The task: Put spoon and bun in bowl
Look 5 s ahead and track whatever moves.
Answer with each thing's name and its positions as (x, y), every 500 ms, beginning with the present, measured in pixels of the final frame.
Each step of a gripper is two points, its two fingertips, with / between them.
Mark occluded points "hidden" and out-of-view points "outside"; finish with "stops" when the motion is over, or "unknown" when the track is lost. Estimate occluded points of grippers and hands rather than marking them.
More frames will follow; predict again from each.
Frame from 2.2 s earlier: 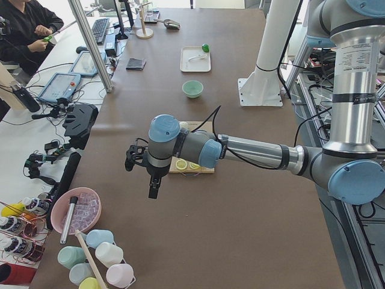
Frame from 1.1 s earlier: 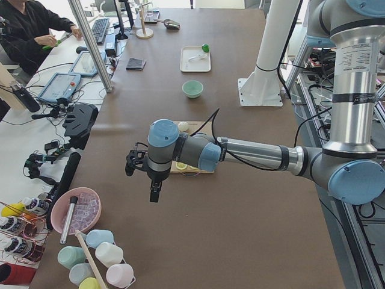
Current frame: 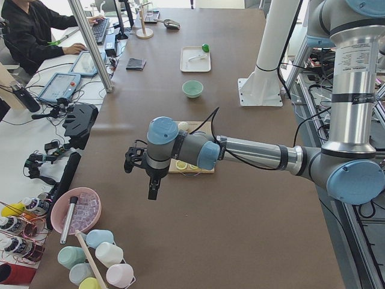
robot's left gripper: (152, 196)/(157, 176) (147, 165)/(157, 149) (149, 143)/(159, 129) (158, 131)/(166, 117) (163, 126)/(170, 113) (164, 125)/(171, 112) (164, 126)/(171, 112) (164, 126)/(171, 113) (165, 126)/(172, 112) (172, 130)/(179, 118) (180, 131)/(187, 120)
robot's right gripper: (191, 8)/(190, 3) (186, 6)/(185, 1) (184, 16)/(182, 11) (187, 32)/(184, 28) (192, 47)/(189, 42) (194, 56)/(190, 51) (195, 58)/(192, 54) (194, 59)/(193, 57) (192, 58)/(191, 57) (187, 56)/(187, 55) (183, 57)/(183, 56)

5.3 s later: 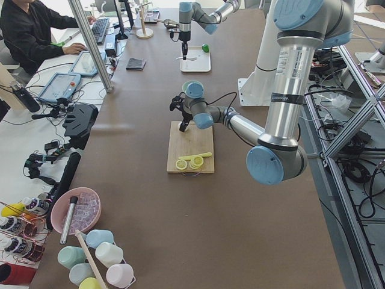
white spoon: (188, 58) (191, 64) (194, 70) (196, 77) (197, 83) (194, 84) (192, 85) (189, 86) (186, 88) stops
white bun: (183, 126) (182, 126) (181, 126) (176, 119) (172, 115) (172, 116) (171, 117) (171, 114) (171, 109) (180, 102) (190, 95)
robot's left gripper: (182, 131)/(189, 120) (183, 130)/(188, 120) (181, 127)/(184, 122) (175, 117)/(176, 116) (173, 114)/(173, 113) (173, 115)/(173, 114) (172, 116)/(172, 115) (171, 116)/(172, 115) (172, 110)/(172, 110) (186, 90)/(186, 89) (194, 83)/(194, 82)
robot's right gripper: (183, 59)/(183, 59) (186, 66)/(186, 65) (188, 70)/(188, 69) (189, 77)/(189, 76) (193, 84)/(193, 83) (192, 84)/(192, 83) (184, 82)/(184, 81) (182, 83)/(182, 82) (180, 82)/(181, 76) (181, 66)/(181, 61) (183, 56)/(182, 51)

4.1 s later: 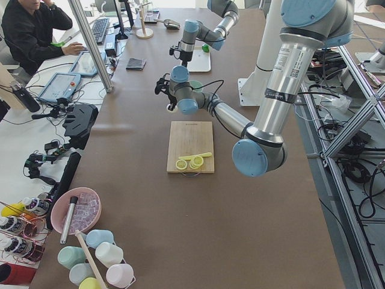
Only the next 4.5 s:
white bun: (171, 108) (181, 101) (191, 95) (196, 91) stops
robot's left gripper: (172, 108)/(173, 107) (188, 88)/(188, 87) (193, 83)/(194, 82) (190, 87)/(192, 76) (169, 97)/(175, 86) (141, 132)/(151, 119) (153, 182)/(159, 164) (162, 195)/(165, 175) (165, 201)/(167, 179) (165, 202)/(167, 181)
robot's right gripper: (180, 80)/(181, 75) (181, 64)/(181, 59) (184, 55)/(182, 50) (183, 52)/(182, 46) (184, 40)/(182, 34) (190, 23)/(187, 17) (193, 14)/(192, 9) (193, 11)/(192, 6) stops

